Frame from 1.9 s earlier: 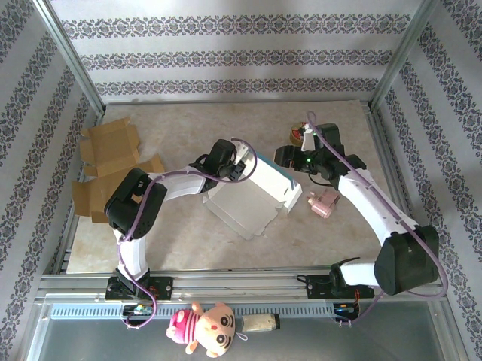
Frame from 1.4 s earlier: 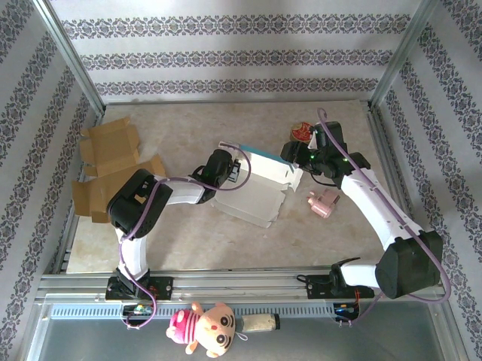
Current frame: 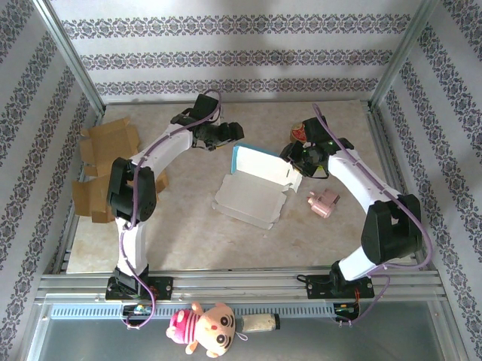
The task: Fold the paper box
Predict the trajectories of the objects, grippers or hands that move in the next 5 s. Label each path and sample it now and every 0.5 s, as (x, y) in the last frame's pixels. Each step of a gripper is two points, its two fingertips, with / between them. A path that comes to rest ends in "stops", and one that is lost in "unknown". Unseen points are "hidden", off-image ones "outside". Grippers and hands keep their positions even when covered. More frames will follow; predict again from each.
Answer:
robot's left gripper: (225, 143)/(241, 137) (231, 151)/(239, 146) (232, 154)/(236, 151) (225, 164)/(236, 155) (223, 154)/(232, 147) (225, 156)/(231, 152) stops
robot's right gripper: (284, 158)/(294, 167) (284, 158)/(293, 166) (282, 161)/(290, 168) (280, 160)/(285, 164) (279, 160)/(285, 164) (281, 160)/(289, 165) (284, 188)/(292, 192) (281, 180)/(291, 186) (276, 178)/(283, 182) (270, 177)/(279, 181) (291, 169)/(310, 172)

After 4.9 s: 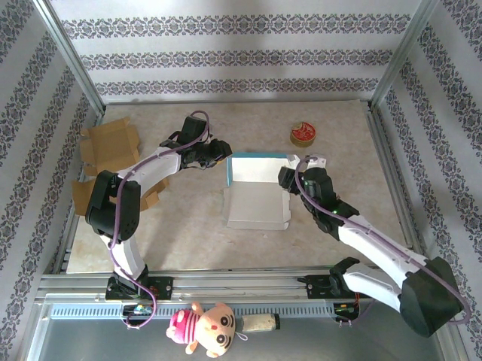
white and blue paper box: (258, 190) (259, 191) (260, 193) (265, 195) (265, 198) stops
robot's left gripper: (225, 157)/(231, 154) (225, 159)/(231, 156) (225, 162)/(230, 158) (231, 167)/(235, 164) (231, 171)/(236, 169) (232, 172)/(237, 170) stops
robot's right gripper: (285, 169)/(303, 172) (291, 170)/(303, 172) (293, 172)/(294, 173) (288, 178)/(289, 178) (287, 189)/(291, 189) (286, 187)/(301, 189) (318, 171)/(337, 166) (317, 169)/(329, 160) (304, 181)/(311, 168) (296, 185)/(302, 172) (290, 186)/(294, 176)

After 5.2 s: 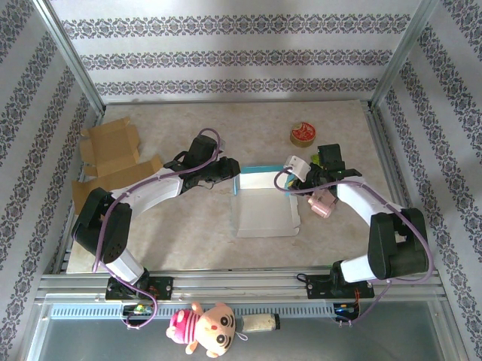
white and blue paper box: (265, 201) (269, 202) (278, 203) (291, 180) (282, 186) (282, 186) (282, 186) (278, 185) (256, 181) (235, 176) (235, 176)
robot's left gripper: (234, 172)/(239, 170) (234, 172)/(239, 170) (220, 169)/(235, 163) (175, 159)/(193, 154) (179, 167)/(197, 161) (187, 173)/(204, 169) (238, 169)/(252, 173) (245, 186)/(251, 189) (219, 189)/(220, 189) (204, 188)/(215, 188) (198, 168)/(218, 170)
robot's right gripper: (289, 184)/(294, 174) (287, 178)/(291, 172) (284, 169)/(284, 169) (261, 164)/(261, 164) (249, 190)/(246, 187) (249, 183)/(244, 177) (298, 173)/(317, 170) (301, 197)/(321, 207) (301, 182)/(321, 192) (289, 178)/(309, 184) (302, 158)/(325, 162)

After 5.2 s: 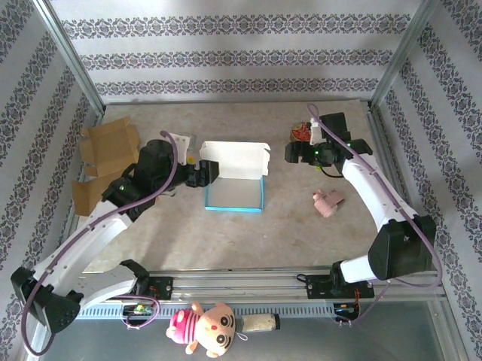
white and blue paper box: (235, 176) (235, 176) (232, 177) (231, 177) (231, 174) (236, 166) (242, 156) (248, 146) (249, 151) (243, 156) (242, 155)
robot's left gripper: (195, 160)/(217, 165) (180, 152)/(204, 155) (187, 151)/(207, 156) (195, 153)/(206, 157) (202, 165)/(204, 165) (206, 168)/(206, 168) (208, 160)/(208, 160) (216, 157)/(216, 157) (217, 159)/(217, 159) (210, 150)/(214, 152) (196, 148)/(212, 155)
robot's right gripper: (289, 154)/(311, 156) (259, 159)/(278, 157) (259, 157)/(264, 156) (260, 158)/(263, 158) (259, 157)/(261, 157) (256, 165)/(263, 166) (264, 158)/(285, 144) (262, 140)/(276, 125) (256, 145)/(268, 140) (258, 163)/(272, 164) (265, 147)/(284, 146)

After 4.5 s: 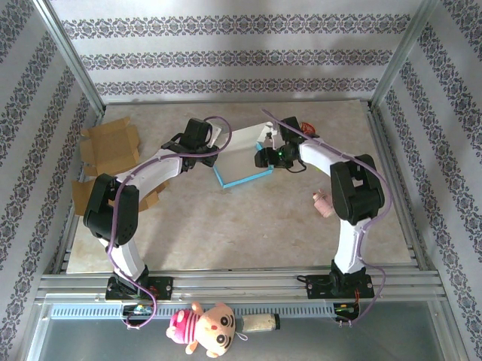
white and blue paper box: (243, 156) (242, 155) (242, 154) (241, 154) (239, 154) (237, 155) (238, 153) (243, 149) (255, 158) (251, 160) (250, 161)
robot's left gripper: (210, 150)/(214, 152) (195, 148)/(212, 155) (188, 146)/(206, 141) (193, 149)/(211, 143) (194, 146)/(211, 142) (201, 145)/(208, 144) (203, 150)/(206, 149) (210, 146)/(210, 146) (224, 136)/(224, 136) (221, 135)/(223, 143) (206, 126)/(225, 138)
robot's right gripper: (257, 163)/(272, 164) (265, 146)/(284, 145) (257, 117)/(275, 113) (252, 126)/(266, 124) (250, 125)/(265, 122) (250, 128)/(259, 126) (248, 138)/(257, 135) (257, 127)/(272, 121) (272, 128)/(290, 120) (277, 137)/(297, 129) (271, 132)/(291, 125)

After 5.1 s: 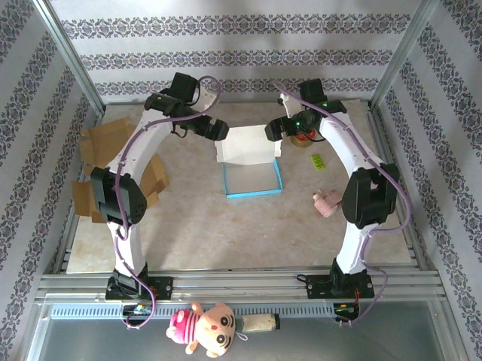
white and blue paper box: (250, 161) (250, 161) (250, 158) (250, 156) (251, 157) (249, 171) (246, 173) (243, 172) stops
robot's left gripper: (202, 125)/(224, 134) (209, 131)/(228, 133) (219, 138)/(229, 141) (220, 141)/(229, 143) (219, 150)/(231, 152) (219, 159)/(231, 161) (213, 159)/(231, 161) (199, 151)/(217, 158) (208, 148)/(222, 159) (203, 151)/(211, 157) (205, 150)/(214, 156)
robot's right gripper: (269, 133)/(290, 127) (267, 136)/(284, 132) (269, 141)/(280, 138) (267, 152)/(277, 149) (271, 149)/(282, 146) (273, 157)/(282, 155) (275, 157)/(278, 156) stops

